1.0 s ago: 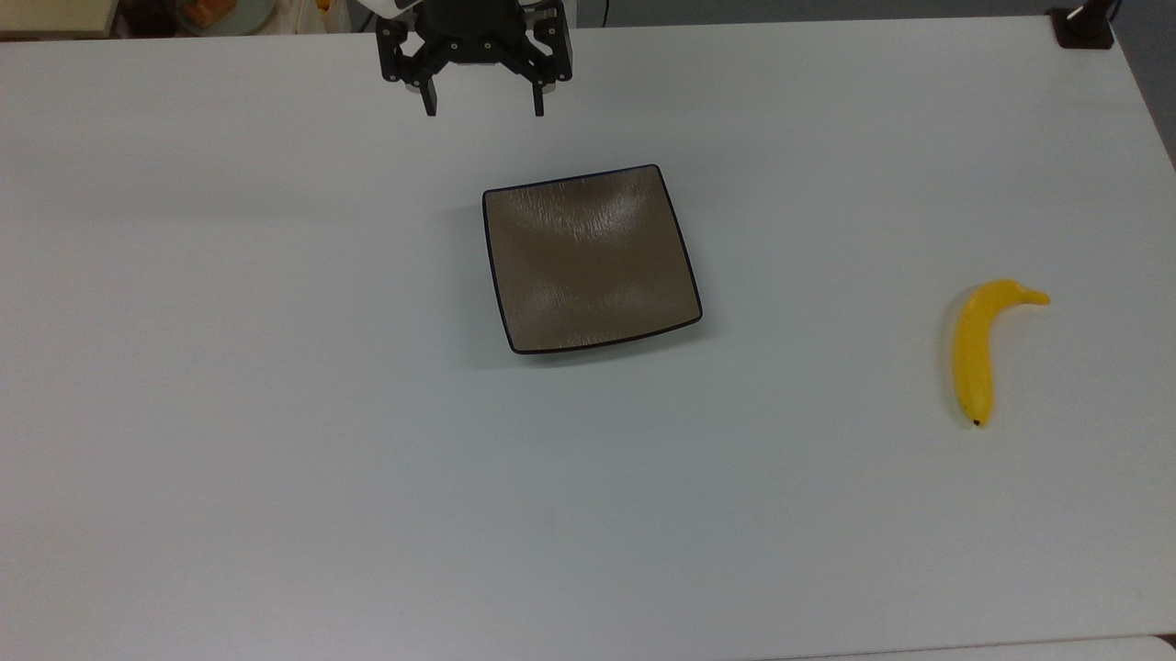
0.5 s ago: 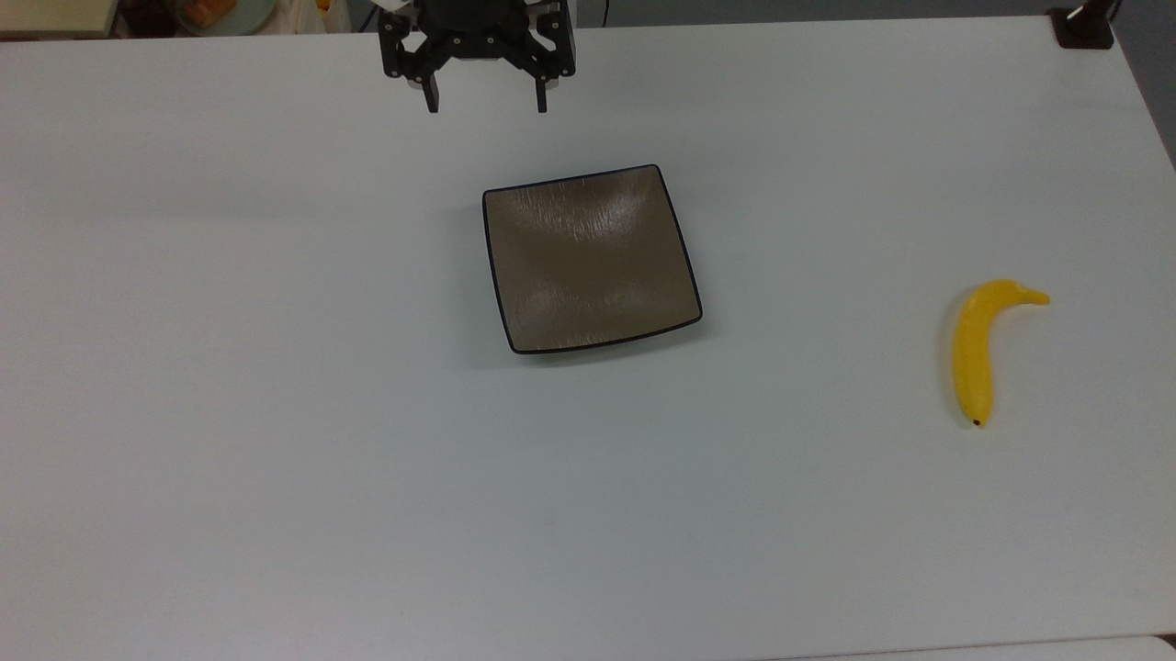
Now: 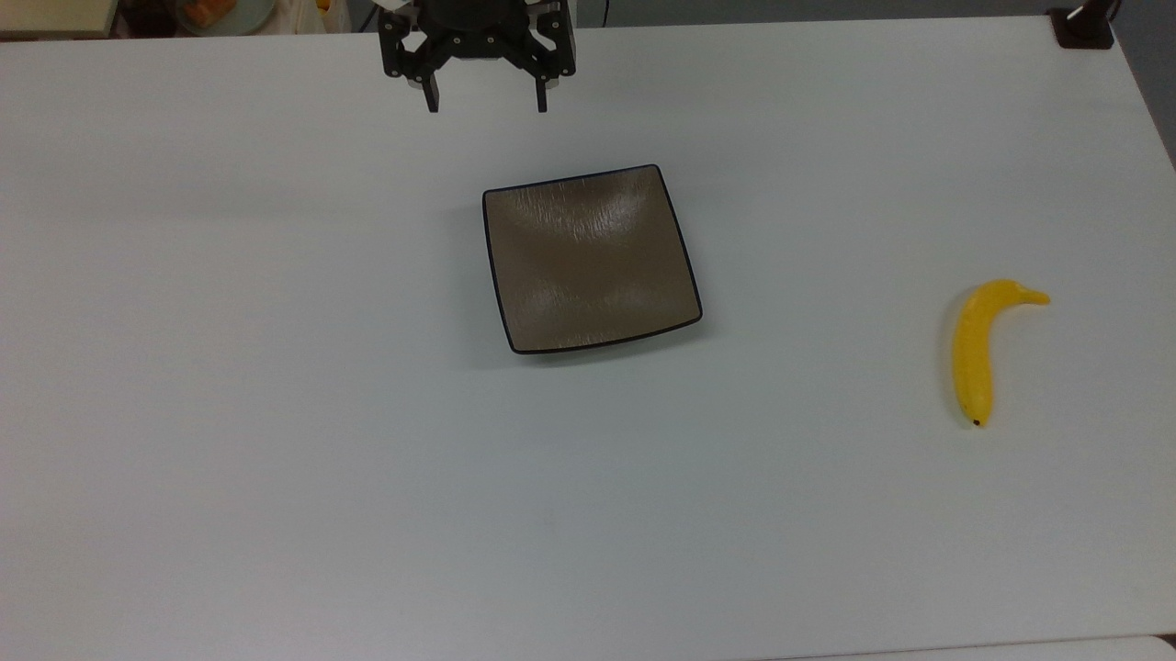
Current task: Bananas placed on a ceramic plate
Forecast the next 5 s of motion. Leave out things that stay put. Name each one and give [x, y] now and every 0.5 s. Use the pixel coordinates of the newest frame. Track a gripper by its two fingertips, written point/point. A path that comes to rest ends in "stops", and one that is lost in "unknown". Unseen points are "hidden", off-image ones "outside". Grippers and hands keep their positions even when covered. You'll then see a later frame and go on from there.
gripper: [439, 105]/[537, 105] [449, 107]/[548, 108] [528, 151]/[623, 152] [630, 174]/[725, 171] [752, 206]/[846, 201] [827, 234]/[916, 238] [885, 278]/[974, 289] [920, 307]/[1007, 319] [927, 326]/[1012, 336] [947, 328]/[1005, 334] [957, 337]/[985, 340]

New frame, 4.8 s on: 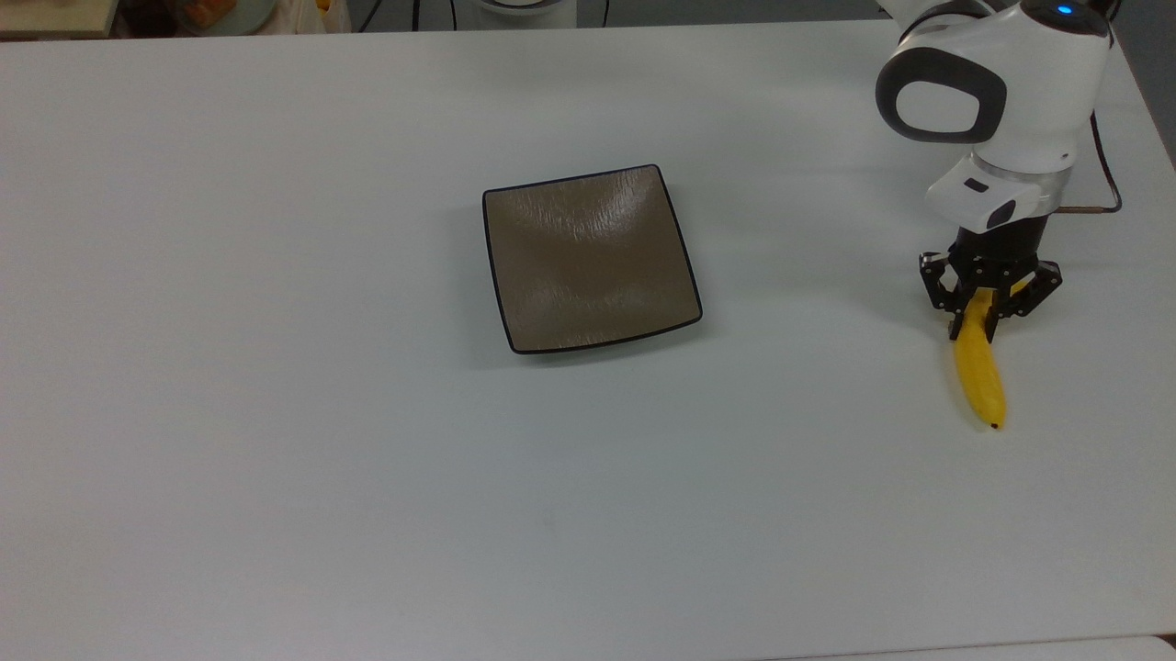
yellow banana: [978, 342] [990, 332] [965, 290] [872, 275] [757, 269] [661, 241] [597, 242] stops
gripper: [958, 336]/[987, 339] [966, 333]/[996, 336] [949, 288]/[980, 289] [855, 259]/[883, 260] [728, 263]/[757, 266] [640, 224]/[668, 224] [571, 212]/[605, 211] [543, 205]/[628, 204] [506, 174]/[594, 176] [456, 132]/[550, 135] [411, 90]/[509, 90]

